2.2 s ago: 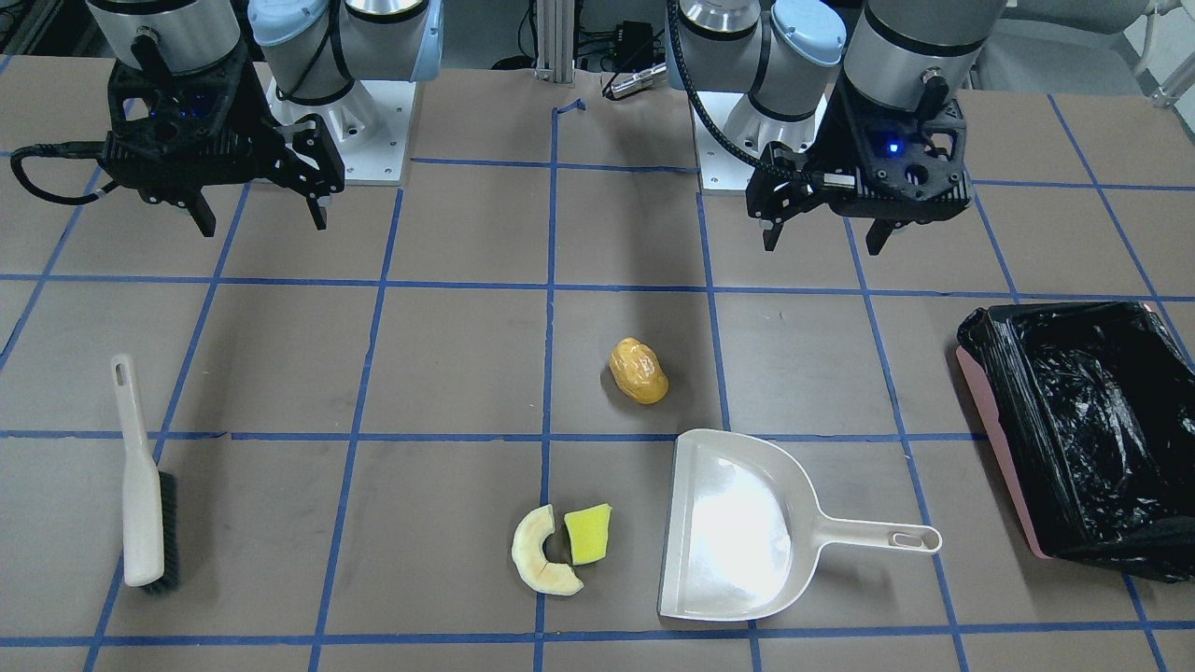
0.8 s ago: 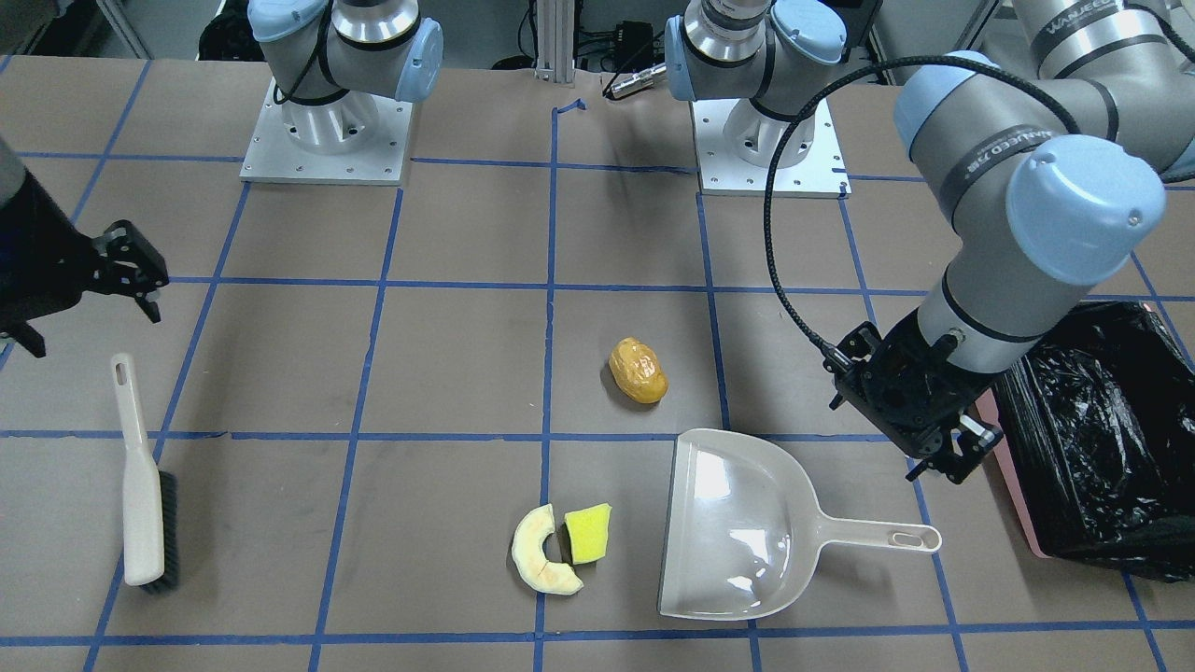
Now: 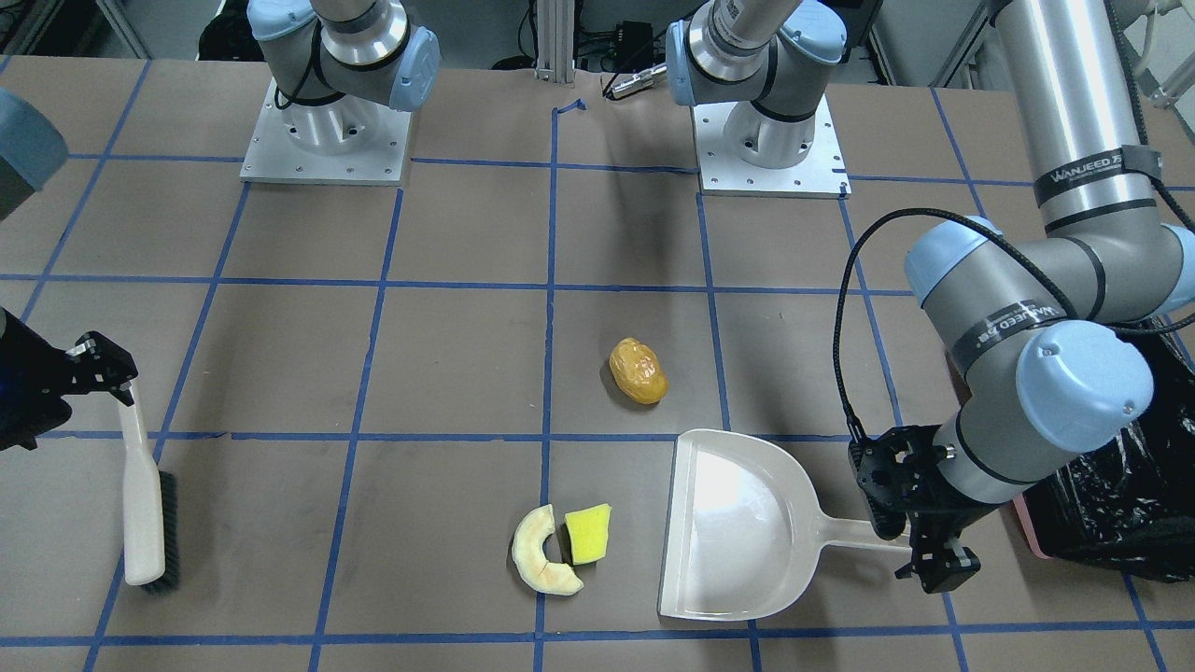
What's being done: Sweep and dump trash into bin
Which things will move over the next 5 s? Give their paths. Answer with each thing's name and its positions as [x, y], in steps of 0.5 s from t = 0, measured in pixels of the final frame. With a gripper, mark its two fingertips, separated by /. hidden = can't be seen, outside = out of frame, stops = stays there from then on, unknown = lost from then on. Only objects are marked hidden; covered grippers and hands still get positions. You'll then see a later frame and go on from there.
white hand brush with black bristles: [144, 485] [144, 485] [144, 485] [144, 485] [145, 483] [158, 481] [213, 487] [296, 485] [403, 479] [472, 483] [536, 488]
white dustpan: [769, 526] [769, 526] [768, 526] [767, 526] [767, 527] [766, 531] [766, 545] stops
pale curved peel slice: [540, 554] [540, 554] [540, 554] [540, 554] [540, 554] [540, 554] [540, 554] [540, 554] [540, 554] [543, 554] [571, 557]
robot's left gripper: [899, 572]/[869, 493] [856, 574]/[833, 498] [840, 570]/[820, 496] [830, 570]/[811, 500] [821, 570]/[805, 508] [815, 555]/[809, 531] [812, 546]/[811, 540] stops
robot's right gripper: [126, 402]/[36, 441] [135, 412]/[53, 449] [148, 406]/[70, 439] [171, 392]/[98, 422] [154, 402]/[127, 412] [139, 400]/[117, 407] [186, 403]/[163, 408] [319, 397]/[297, 401] [417, 390]/[396, 392] [489, 396]/[468, 396] [541, 413]/[521, 413]

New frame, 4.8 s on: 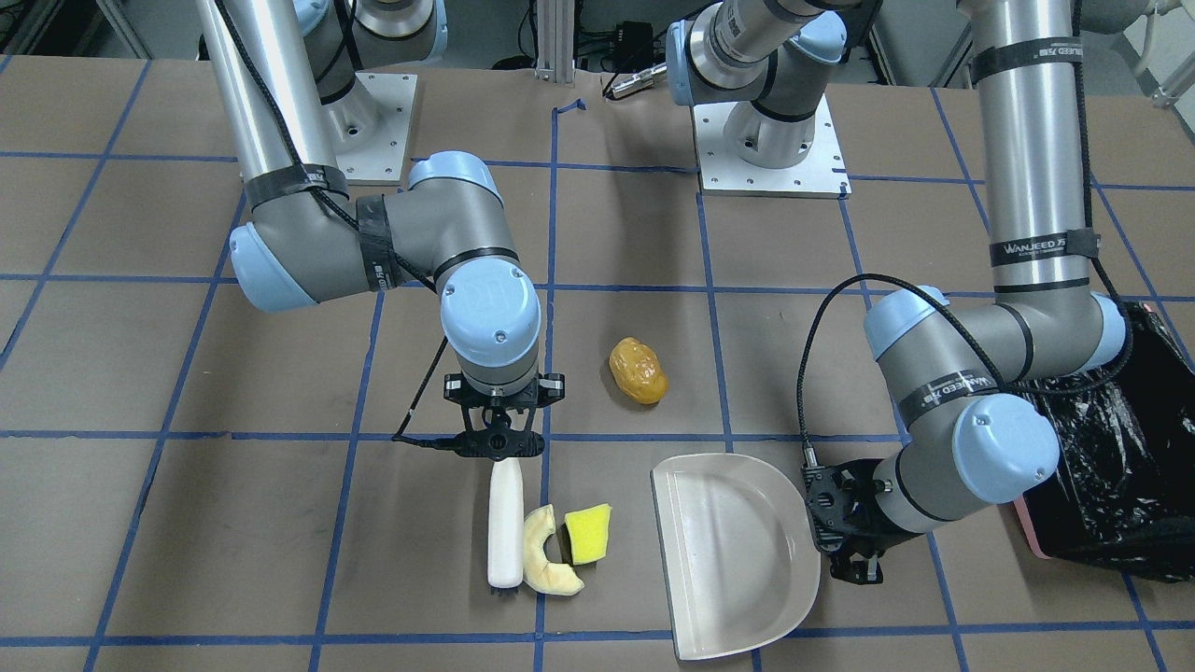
white hand brush with black bristles: [506, 485] [569, 490] [630, 494] [653, 480] [671, 464] [632, 424] [594, 385] [555, 346] [600, 348] [646, 350] [692, 353]
white dustpan: [766, 551] [766, 550] [766, 549] [768, 544] [771, 536] [771, 490] [771, 444] [771, 398] stops
orange-brown potato-like lump: [639, 371] [639, 371] [639, 371] [639, 371] [639, 371] [639, 371] [639, 371] [639, 371] [667, 376] [695, 381] [724, 386]
yellow sponge piece: [588, 534] [637, 541] [685, 546] [715, 526] [743, 505] [744, 463] [746, 421] [747, 379] [757, 382] [767, 385] [778, 388]
pale curved peel slice: [545, 554] [599, 559] [653, 563] [687, 556] [719, 545] [720, 501] [720, 457] [721, 413] [732, 417] [744, 422] [755, 427]
robot's left gripper: [812, 545]/[811, 539] [811, 544]/[810, 537] [808, 539]/[807, 533] [808, 538]/[807, 532] [819, 535]/[818, 529] [838, 489]/[837, 483] [815, 419]/[814, 413] [813, 405]/[812, 400] stops
robot's right gripper: [517, 405]/[497, 405] [575, 419]/[556, 418] [646, 417]/[627, 414] [700, 403]/[680, 400] [682, 387]/[662, 385] [579, 362]/[558, 359] [537, 307]/[517, 305] [570, 280]/[552, 278] [605, 293]/[587, 291] [671, 302]/[654, 299] [715, 302]/[698, 298]

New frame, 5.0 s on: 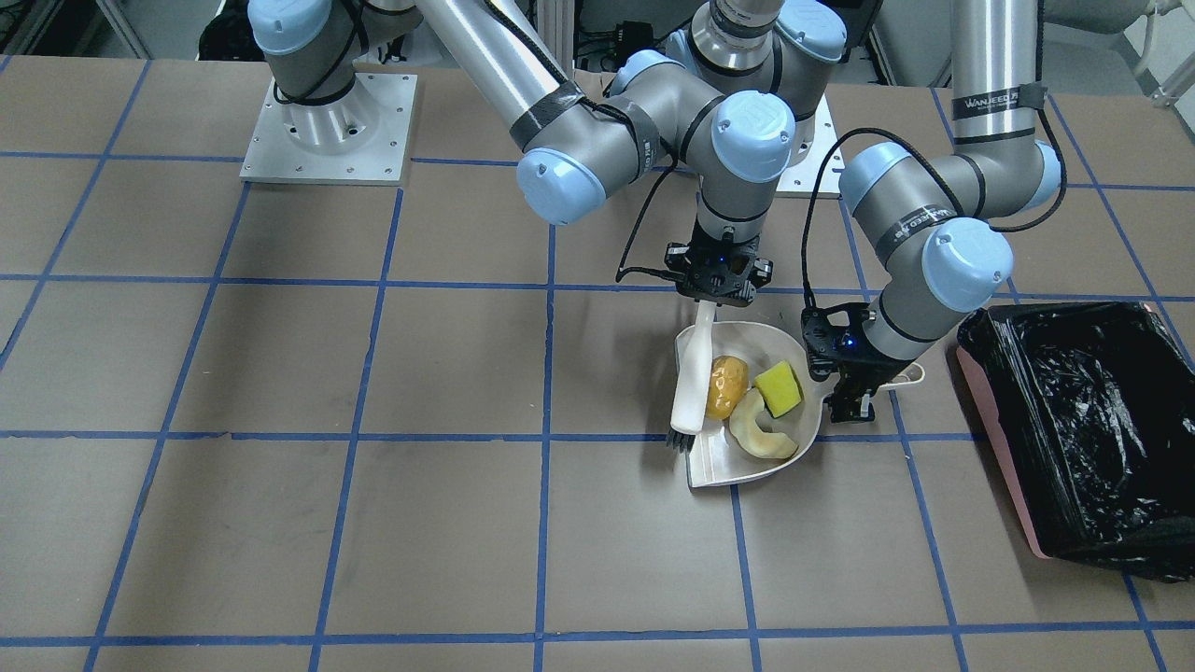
white hand brush with black bristles: [696, 353] [636, 367] [575, 381] [435, 411] [209, 459] [140, 482] [117, 496] [125, 495] [134, 494] [142, 492] [147, 483]
white dustpan: [775, 398] [788, 405] [802, 412] [884, 411] [1041, 401] [1128, 359] [1187, 312] [1186, 296] [1185, 280] [1182, 268] [1118, 368]
orange-brown potato-like lump: [726, 386] [735, 393] [744, 400] [821, 394] [974, 375] [1093, 341] [1186, 311] [1136, 333] [1086, 355] [1038, 377] [1038, 377]
yellow sponge piece: [779, 388] [791, 395] [802, 402] [881, 396] [1033, 376] hidden hidden hidden hidden [1122, 413] [1122, 413]
pale curved peel slice: [756, 427] [772, 435] [787, 442] [874, 441] [1040, 430] hidden hidden hidden hidden [1096, 470] hidden
robot's left gripper: [818, 404]/[817, 399] [828, 409]/[827, 404] [843, 420]/[842, 415] [883, 419]/[881, 413] [1053, 391]/[1049, 385] outside outside outside outside outside outside
robot's right gripper: [716, 301]/[698, 297] [702, 305]/[685, 301] [628, 309]/[609, 306] [482, 326]/[459, 325] [251, 372]/[226, 372] [168, 400]/[144, 400] [154, 413]/[132, 413] [162, 417]/[141, 416] [177, 412]/[156, 412] [182, 413]/[151, 412] [191, 415]/[142, 413]

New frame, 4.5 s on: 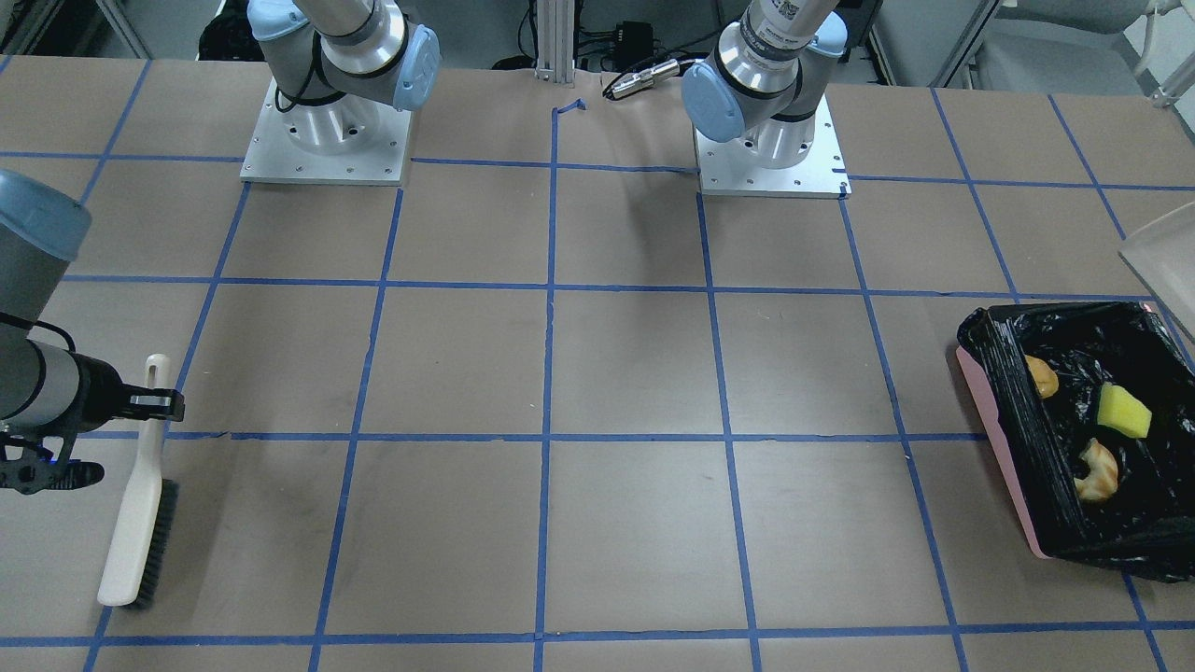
white dustpan: [1184, 265] [1120, 365] [1056, 465] [943, 521] [816, 563] [780, 563] [769, 554] stops
robot's left gripper: outside outside [1177, 441]/[1172, 434] [941, 528]/[939, 521] [853, 575]/[851, 568] [821, 569]/[820, 562] [818, 562]/[817, 556] [815, 565]/[810, 530] [829, 528]/[810, 467] [839, 435]/[784, 376] [882, 320]/[793, 293]
robot's right gripper: [181, 413]/[152, 412] [191, 415]/[142, 413] [168, 418]/[99, 415] [107, 358]/[4, 356] [208, 298]/[94, 303] [249, 259]/[136, 263] [290, 255]/[183, 264] [310, 261]/[210, 260] stops

